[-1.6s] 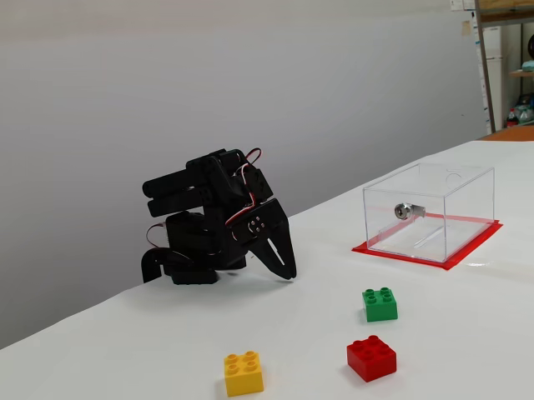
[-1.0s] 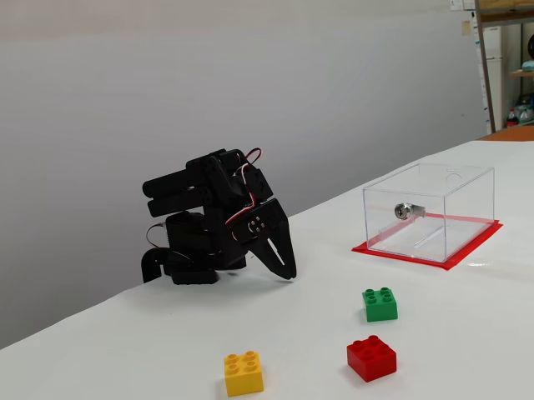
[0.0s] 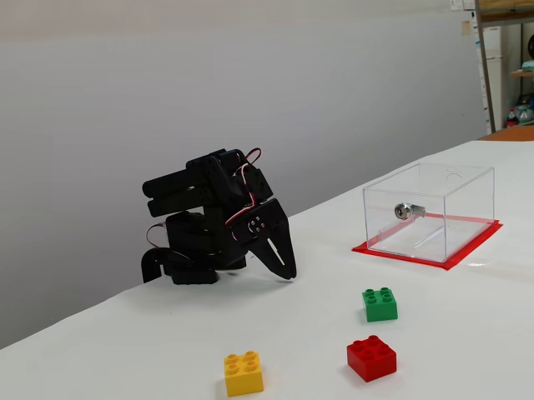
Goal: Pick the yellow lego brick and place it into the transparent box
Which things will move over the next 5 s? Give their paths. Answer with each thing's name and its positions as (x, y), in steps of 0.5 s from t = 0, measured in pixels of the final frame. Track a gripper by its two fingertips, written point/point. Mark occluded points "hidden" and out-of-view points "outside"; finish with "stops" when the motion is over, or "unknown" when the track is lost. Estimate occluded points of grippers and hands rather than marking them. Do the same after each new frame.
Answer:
gripper: (290, 277)/(290, 277) (290, 277)/(290, 277) (290, 277)/(290, 277) (297, 250)/(297, 250) (298, 214)/(297, 214) (253, 210)/(253, 211) (233, 258)/(232, 258) (241, 301)/(240, 301) (249, 302)/(215, 308) (242, 300)/(185, 311) (237, 335)/(179, 345)

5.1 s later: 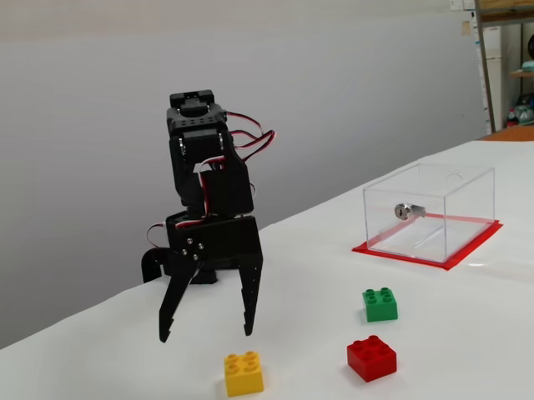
yellow lego brick: (244, 373) (244, 373) (244, 373) (244, 373) (247, 373) (253, 373) (263, 322) (312, 207) (354, 161) (392, 136) (411, 156)
gripper: (239, 338)/(182, 349) (260, 352)/(202, 364) (265, 366)/(208, 379) (267, 370)/(210, 383) (265, 379)/(210, 391) (266, 379)/(242, 385) (273, 344)/(249, 349) (325, 213)/(305, 218) (373, 149)/(363, 154) (393, 143)/(391, 148) (408, 160)/(410, 165)

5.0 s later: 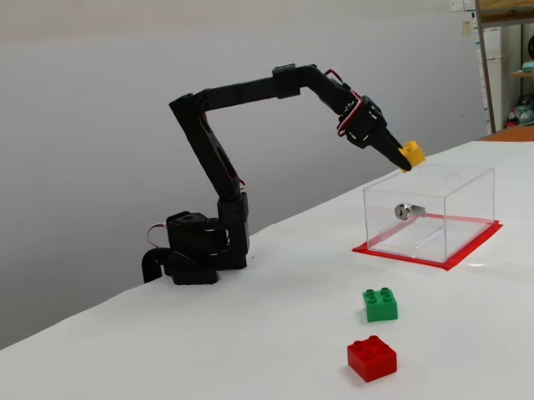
yellow lego brick: (411, 156) (419, 174) (426, 192) (431, 208) (433, 219) stops
gripper: (408, 160)/(410, 165) (427, 158)/(431, 163) (426, 155)/(431, 160) (426, 156)/(436, 164) (426, 156)/(435, 163) (426, 133)/(426, 133) (378, 118)/(378, 118) (325, 189)/(325, 189) (299, 230)/(299, 230) (303, 252)/(303, 252) (305, 272)/(305, 273)

